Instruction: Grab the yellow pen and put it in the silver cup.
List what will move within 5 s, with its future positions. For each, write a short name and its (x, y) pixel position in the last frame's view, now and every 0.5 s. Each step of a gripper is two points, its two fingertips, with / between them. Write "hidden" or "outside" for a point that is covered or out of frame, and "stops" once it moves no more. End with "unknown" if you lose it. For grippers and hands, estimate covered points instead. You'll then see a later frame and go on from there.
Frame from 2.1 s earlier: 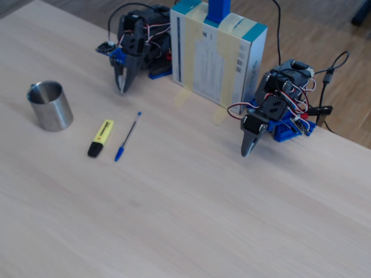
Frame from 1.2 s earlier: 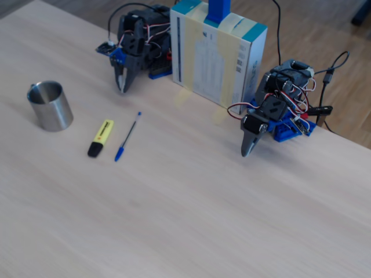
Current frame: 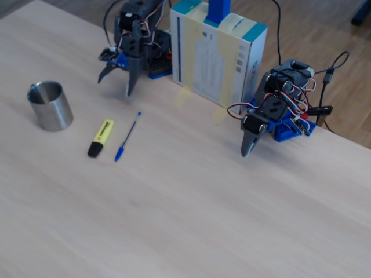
yellow highlighter pen: (101, 138) (101, 138) (101, 138) (101, 138) (101, 138) (101, 138) (101, 138) (101, 138) (100, 134) (91, 116) (74, 86)
gripper: (125, 99)/(105, 101) (130, 110)/(111, 113) (131, 120)/(112, 122) (108, 126)/(86, 124) (107, 133)/(85, 133) (110, 139)/(88, 141) (108, 143)/(87, 144) (107, 143)/(101, 144) (108, 139)/(102, 140) (99, 122)/(93, 120) (80, 88)/(75, 81)

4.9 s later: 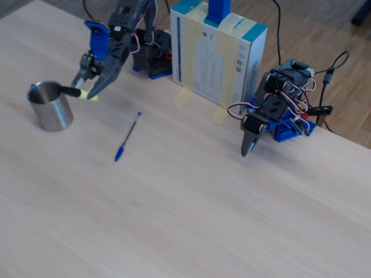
yellow highlighter pen: (79, 93) (54, 59) (32, 34) (21, 45) (16, 58) (17, 65) (20, 72) (15, 76) (16, 73) (19, 71) (22, 77)
gripper: (83, 97)/(77, 91) (51, 49)/(48, 40) (28, 34)/(27, 25) (19, 51)/(17, 43) (11, 64)/(8, 56) (14, 69)/(11, 61) (18, 77)/(14, 70) (12, 80)/(9, 72) (12, 78)/(9, 71) (18, 75)/(15, 68) (18, 77)/(15, 69)

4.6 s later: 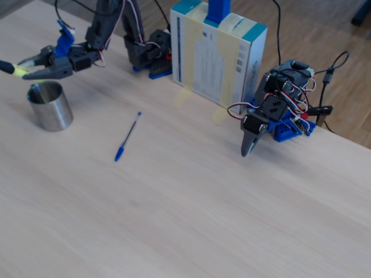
yellow highlighter pen: (20, 71) (22, 79) (24, 86) (25, 87) (26, 89) (26, 87) (29, 81) (32, 83) (34, 87) (38, 89) (54, 97)
gripper: (18, 75)/(15, 68) (20, 80)/(17, 73) (25, 91)/(21, 84) (26, 95)/(22, 88) (27, 97)/(23, 91) (26, 95)/(22, 88) (28, 83)/(25, 75) (31, 89)/(28, 82) (33, 92)/(30, 86) (33, 92)/(30, 85) (33, 93)/(26, 78)

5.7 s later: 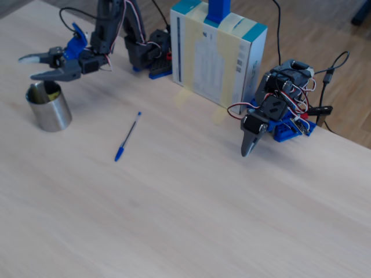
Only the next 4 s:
gripper: (26, 75)/(21, 59) (37, 71)/(30, 54) (51, 72)/(41, 57) (78, 81)/(67, 68) (97, 89)/(85, 80) (118, 98)/(106, 95) (123, 96)/(115, 96) (123, 95)/(122, 95) (123, 95)/(122, 95)

